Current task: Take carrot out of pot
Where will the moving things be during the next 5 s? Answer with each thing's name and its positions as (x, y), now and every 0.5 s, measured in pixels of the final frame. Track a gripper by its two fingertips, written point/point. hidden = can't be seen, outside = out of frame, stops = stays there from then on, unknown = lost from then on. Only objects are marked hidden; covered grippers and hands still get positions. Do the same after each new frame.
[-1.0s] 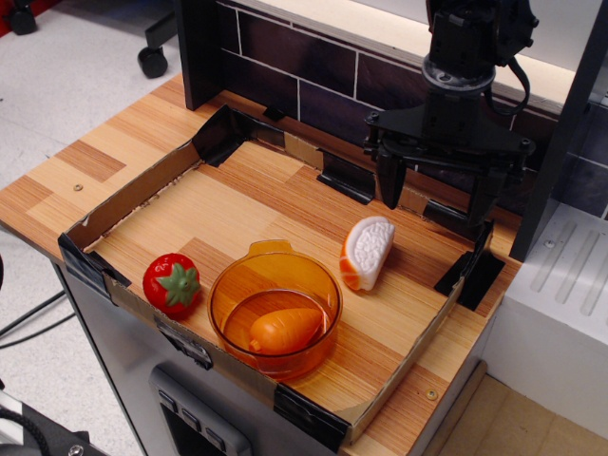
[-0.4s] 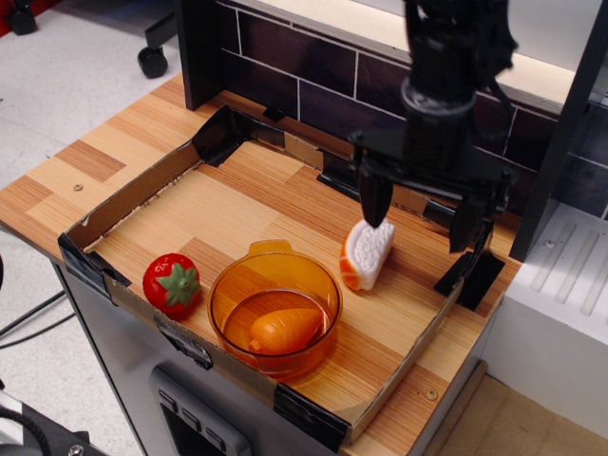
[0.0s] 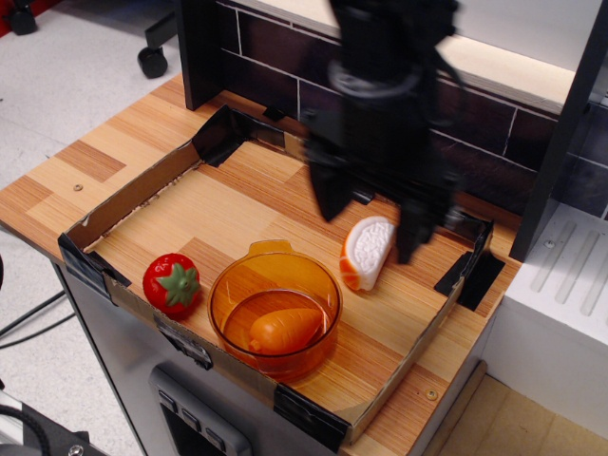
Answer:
orange toy carrot: (285, 330) (285, 330) (285, 330) (278, 331) (269, 330) (262, 303) (286, 188) (271, 179) (256, 169) (246, 175) (242, 174)
black robot gripper: (329, 220)/(405, 262) (273, 243)/(330, 292) (237, 284)/(288, 337) (242, 302)/(291, 350) (250, 318)/(288, 358) (250, 287)/(289, 328) (267, 178)/(316, 205) (250, 172)/(298, 194) (234, 166)/(279, 182) (222, 174)/(276, 190) (214, 175)/(279, 192)

